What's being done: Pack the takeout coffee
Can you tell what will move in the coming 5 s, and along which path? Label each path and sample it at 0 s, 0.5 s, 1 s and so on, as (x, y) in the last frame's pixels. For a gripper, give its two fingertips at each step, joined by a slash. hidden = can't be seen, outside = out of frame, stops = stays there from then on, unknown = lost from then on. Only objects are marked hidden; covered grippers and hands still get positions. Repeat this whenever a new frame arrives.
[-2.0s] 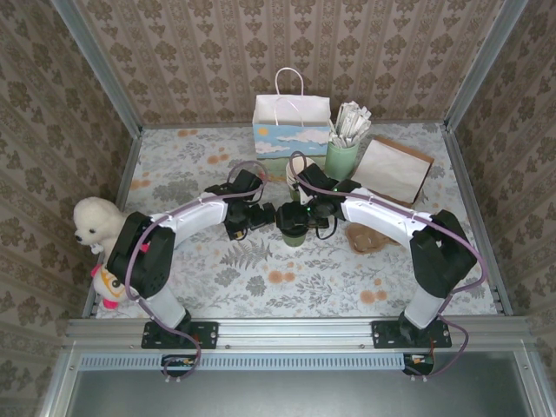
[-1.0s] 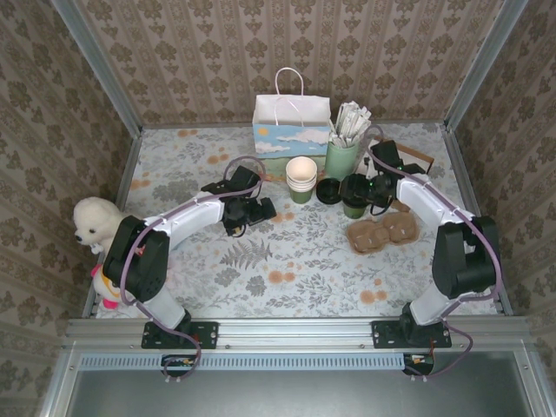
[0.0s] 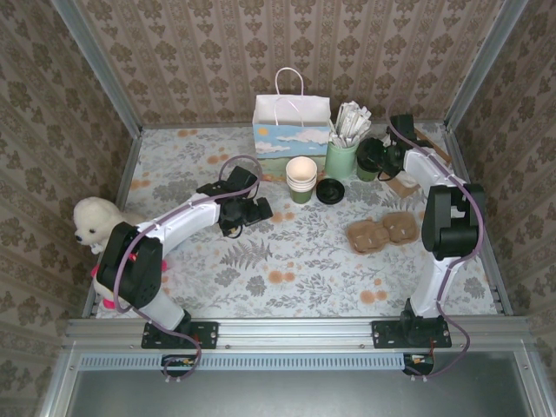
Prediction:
landscape-print paper bag: (291, 137) (290, 137) (290, 137) (290, 137) (284, 139) (268, 142) (252, 146) (238, 179) (253, 199) (263, 208) (268, 215)
brown pulp cup carrier: (382, 232) (382, 232) (382, 232) (382, 232) (382, 232) (382, 232) (382, 232) (382, 232) (382, 232) (376, 232) (371, 233)
robot's left gripper: (236, 227)/(264, 215) (236, 226)/(264, 215) (239, 216)/(266, 205) (226, 163)/(253, 150) (230, 108)/(255, 102) (246, 117)/(252, 116) (224, 121)/(225, 121) (203, 155)/(204, 155) (223, 166)/(223, 166) (238, 170)/(239, 170) (229, 195)/(231, 195)
robot's right gripper: (360, 154)/(379, 166) (357, 155)/(380, 170) (359, 154)/(383, 168) (371, 167)/(397, 179) (390, 184)/(419, 197) (395, 195)/(426, 209) (393, 200)/(422, 215) (380, 210)/(409, 221) (366, 223)/(394, 233) (352, 232)/(379, 237) (355, 232)/(378, 231)

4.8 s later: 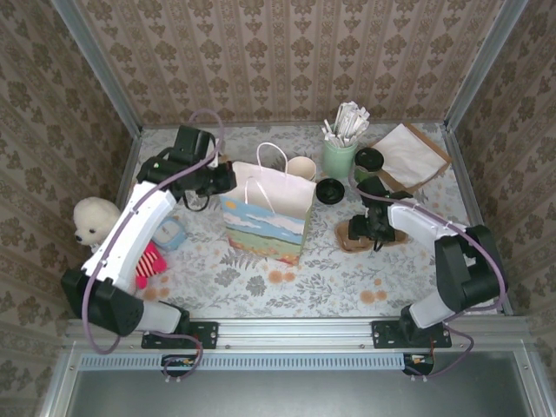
landscape-print paper bag: (268, 213) (269, 217) (270, 222) (271, 224) (272, 224) (280, 227) (292, 227) (294, 227) (298, 228) (303, 228) (308, 226)
brown pulp cup carrier: (371, 233) (370, 232) (370, 232) (371, 228) (370, 211) (353, 181) (305, 161) (297, 178) (301, 194) (304, 202) (307, 206)
robot's left gripper: (233, 182)/(233, 182) (223, 196)/(238, 190) (219, 159)/(248, 170) (257, 154)/(271, 174) (263, 153)/(264, 154) (258, 161)/(258, 161) (264, 161)/(264, 161) (266, 159)/(266, 159) (270, 158)/(270, 158) (271, 158)/(271, 158) (280, 154)/(280, 154)
robot's right gripper: (356, 236)/(379, 237) (355, 234)/(377, 231) (359, 239)/(376, 236) (365, 232)/(375, 231) (366, 214)/(377, 214) (350, 179)/(360, 180) (301, 157)/(308, 159) (292, 184)/(299, 186) (297, 197)/(307, 198) (300, 207)/(311, 206) (303, 210)/(314, 208)

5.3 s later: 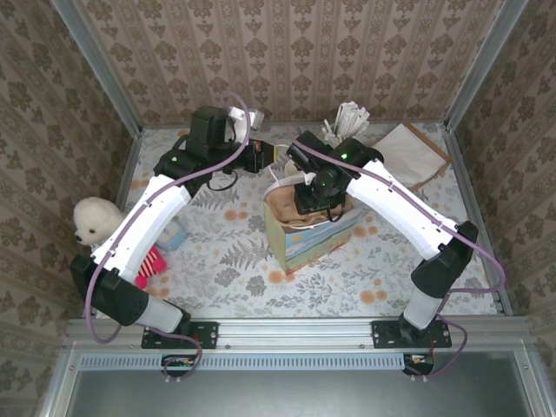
landscape-print paper bag: (309, 223) (306, 220) (300, 221) (301, 224) (306, 224) (307, 220) (306, 218) (301, 217) (299, 218) stops
brown pulp cup carrier: (308, 204) (306, 203) (301, 201) (301, 199) (306, 198) (312, 199) (313, 201) (304, 207) (300, 209) (296, 210) (293, 212)
robot's left gripper: (276, 152)/(276, 152) (275, 152)/(276, 152) (275, 155)/(275, 155) (277, 157)/(277, 157) (278, 157)/(278, 157) (274, 153)/(274, 153) (274, 154)/(274, 154) (288, 150)/(288, 150) (286, 140)/(287, 140) (230, 161)/(251, 171) (265, 197)/(276, 232)
robot's right gripper: (305, 208)/(316, 206) (304, 208)/(315, 206) (296, 205)/(307, 204) (294, 199)/(305, 197) (304, 201)/(315, 198) (304, 200)/(314, 198) (309, 207)/(320, 205) (300, 209)/(310, 206) (289, 216)/(299, 213) stops

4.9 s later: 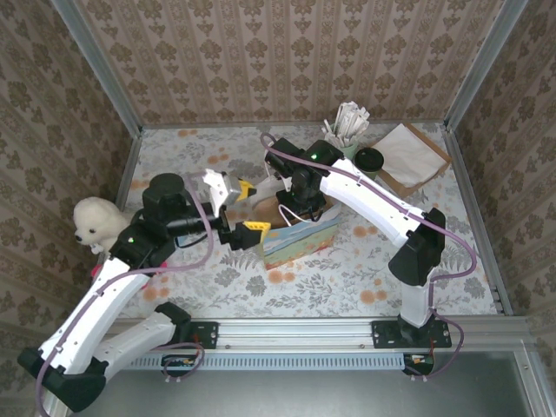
landscape-print paper bag: (295, 220) (295, 220) (295, 220) (294, 219) (293, 219) (293, 218) (289, 215) (286, 211) stops
robot's left gripper: (256, 191)/(269, 223) (283, 197)/(289, 219) (289, 219)/(290, 226) (295, 226)/(294, 232) (296, 226)/(295, 231) (296, 224)/(296, 230) (262, 183)/(269, 220) (222, 127)/(249, 133) (247, 136)/(260, 139) (256, 139)/(258, 140) (256, 140)/(256, 141)
robot's right gripper: (290, 216)/(300, 213) (290, 214)/(300, 211) (289, 214)/(298, 211) (288, 217)/(297, 214) (288, 220)/(297, 217) (289, 226)/(298, 224) (284, 223)/(292, 221) (282, 221)/(289, 219) stops

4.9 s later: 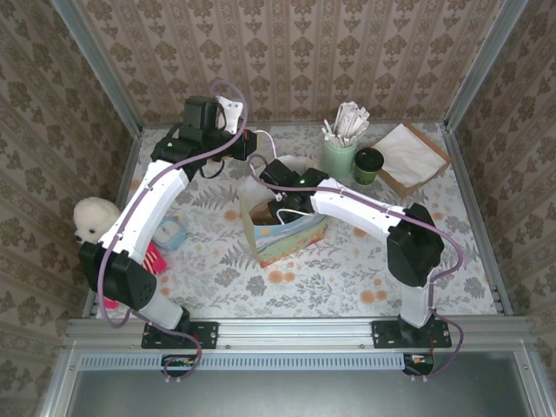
brown pulp cup carrier: (284, 216) (287, 229) hidden hidden hidden (288, 238) (286, 235) (284, 233) hidden hidden hidden
robot's left gripper: (256, 140)/(257, 141) (256, 141)/(256, 141) (254, 142)/(254, 142) (243, 145)/(244, 145) (249, 143)/(249, 144) (251, 145)/(252, 145) (252, 144)/(253, 144) (262, 142)/(262, 142) (264, 142)/(265, 142) (265, 143)/(265, 143) (279, 140)/(280, 140)
robot's right gripper: (282, 215)/(286, 213) (287, 227)/(290, 226) (292, 239)/(295, 238) (293, 242)/(295, 241) (286, 239)/(294, 236) (275, 228)/(296, 220) (282, 234)/(283, 233) (281, 235)/(281, 235) (285, 241)/(285, 241) (282, 235)/(282, 235) (267, 242)/(267, 242)

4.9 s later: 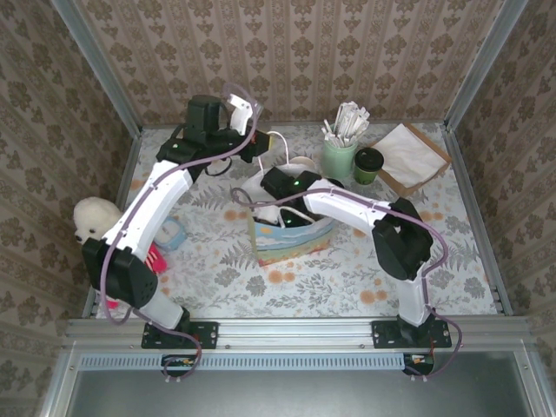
landscape-print paper bag: (288, 215) (270, 219) (272, 208) (271, 206) (272, 209) (272, 211) stops
robot's left gripper: (272, 139)/(272, 140) (258, 138)/(279, 149) (201, 162)/(234, 168) (190, 188)/(221, 192) (221, 201)/(236, 203) (226, 198)/(227, 198) (225, 196)/(226, 196) (224, 196)/(224, 196) (226, 194)/(226, 194) (228, 193)/(228, 193) (229, 191)/(229, 191)
robot's right gripper: (277, 240)/(278, 240) (264, 233)/(265, 232) (267, 232)/(268, 231) (268, 231)/(268, 230) (265, 229)/(266, 228) (263, 232)/(266, 229) (269, 239)/(277, 228) (272, 240)/(279, 229) (269, 242)/(277, 230) stops

